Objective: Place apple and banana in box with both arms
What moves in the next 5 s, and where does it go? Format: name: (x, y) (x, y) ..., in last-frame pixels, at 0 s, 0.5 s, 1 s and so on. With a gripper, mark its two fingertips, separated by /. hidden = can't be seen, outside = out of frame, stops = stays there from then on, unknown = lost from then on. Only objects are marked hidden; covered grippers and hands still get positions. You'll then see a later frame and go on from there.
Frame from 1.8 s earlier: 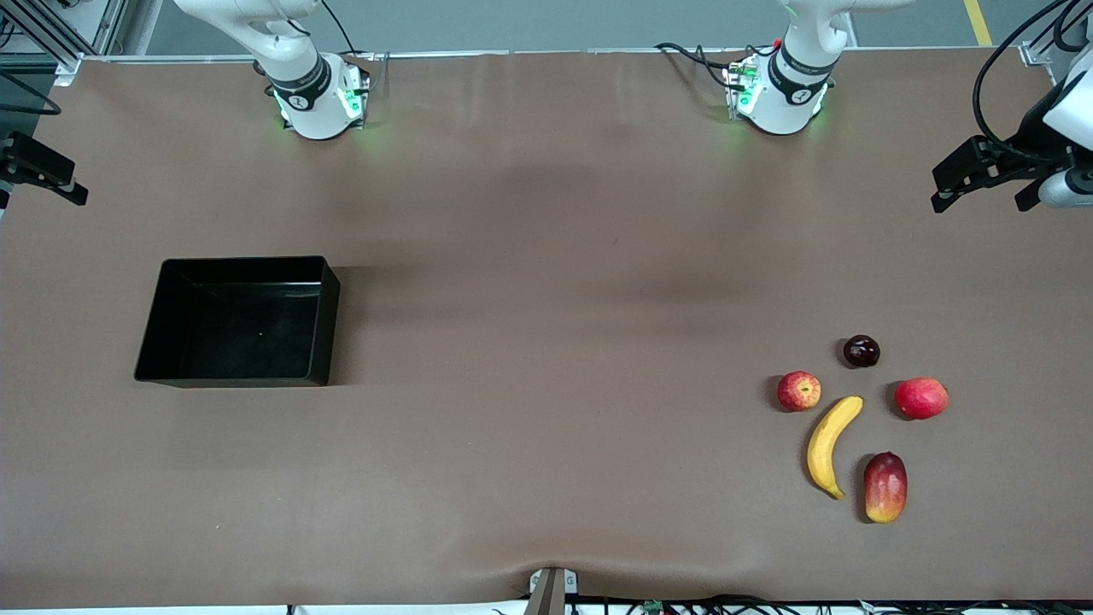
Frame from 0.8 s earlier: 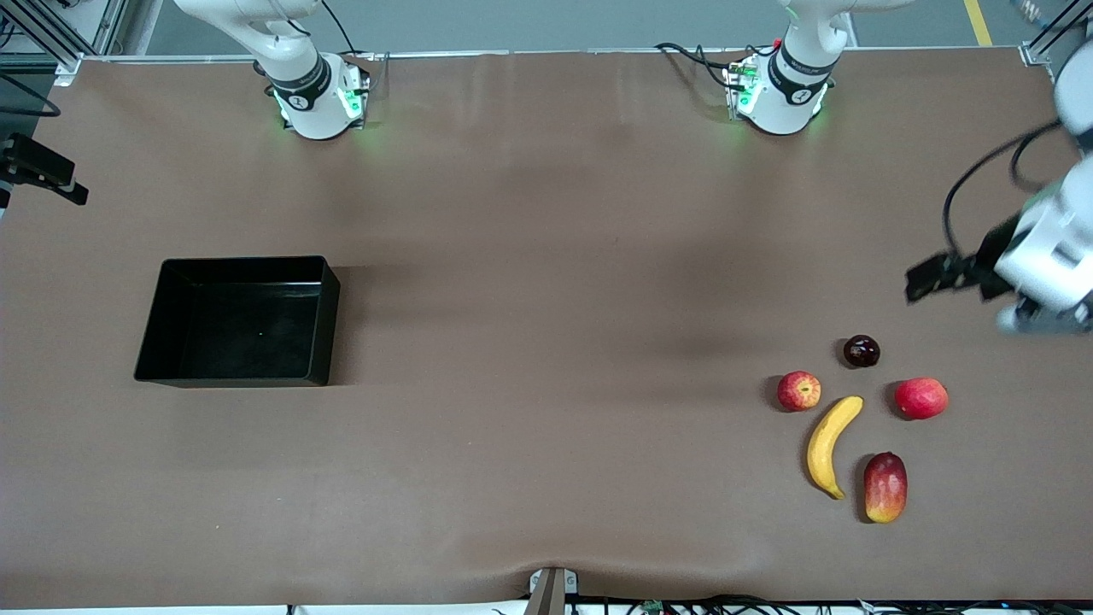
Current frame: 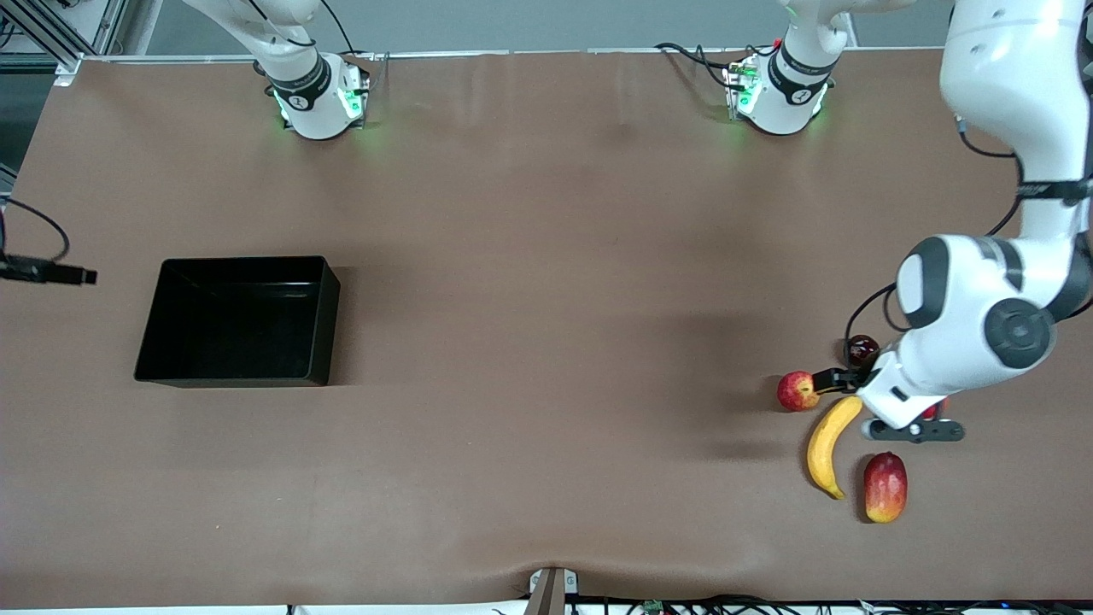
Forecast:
black box: (239, 321) (239, 321) (236, 321) (250, 314) (328, 332) (460, 348) (568, 344) (588, 334) stops
red-yellow apple: (799, 391) (799, 391) (798, 391) (798, 393) (801, 395) (812, 385) (775, 365) hidden hidden hidden hidden
robot's left gripper: (818, 390)/(871, 391) (787, 387)/(837, 392) (778, 387)/(823, 394) (780, 392)/(813, 397) (785, 395)/(818, 401) (797, 383)/(832, 389) (760, 363)/(796, 368) (684, 341)/(719, 341) (616, 328)/(649, 328) (608, 324)/(639, 325) (600, 326)/(644, 327)
robot's right gripper: (40, 270)/(93, 278) (118, 303)/(157, 307) (149, 309)/(155, 309) (160, 298)/(162, 298) (236, 305)/(239, 305) (371, 322)/(373, 322) (485, 322)/(488, 323) (463, 321)/(487, 323) (288, 305)/(340, 312) (117, 268)/(176, 278) outside/(59, 199)

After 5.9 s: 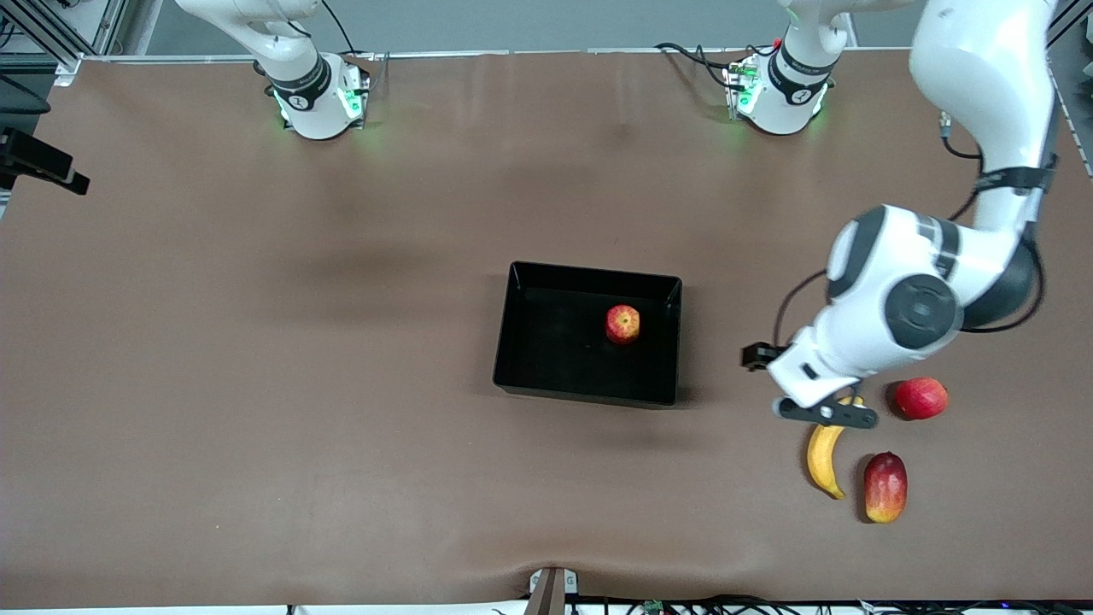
yellow banana: (830, 444) (830, 444) (830, 444) (814, 440) (785, 434) (756, 427) (656, 376) (586, 332) (565, 327) (562, 333) (560, 339)
robot's left gripper: (753, 366)/(808, 374) (801, 396)/(852, 416) (813, 423)/(858, 448) (813, 435)/(837, 448) (811, 444)/(827, 454) (752, 418)/(770, 426) (625, 362)/(644, 366) (564, 321)/(583, 323) (543, 321)/(560, 325) (536, 334)/(553, 338) (537, 338)/(558, 343)

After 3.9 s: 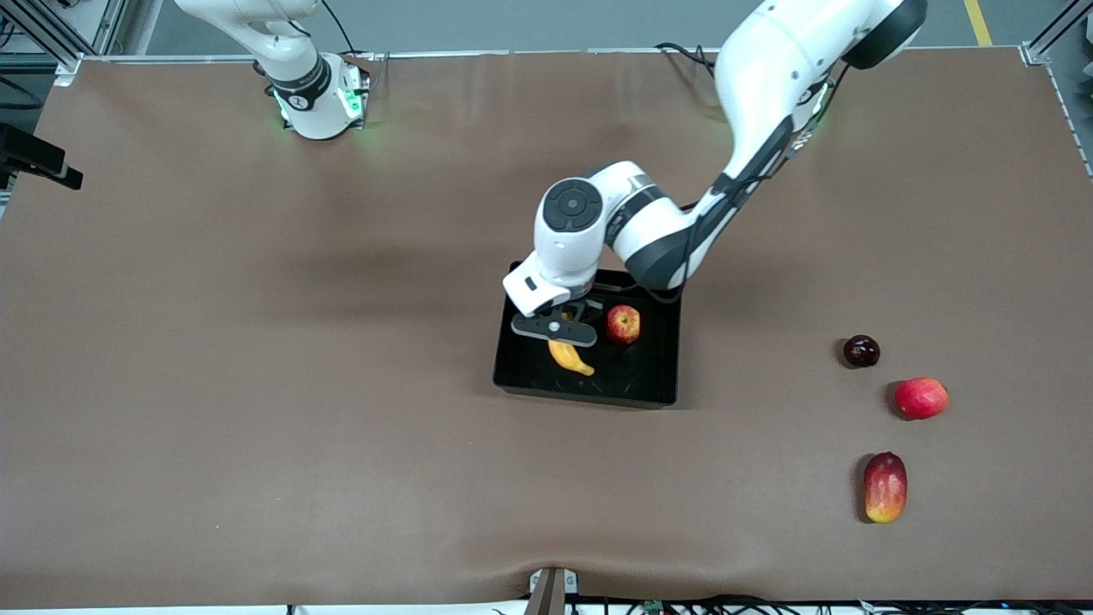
robot's left gripper: (547, 320)/(565, 323) (535, 332)/(552, 336) (539, 338)/(556, 342) (533, 353)/(581, 362) (630, 366)/(690, 364) (732, 376)/(796, 362) (808, 331)/(879, 318) (856, 285)/(931, 281) (898, 231)/(974, 229) (905, 199)/(978, 199) (912, 197)/(985, 199)

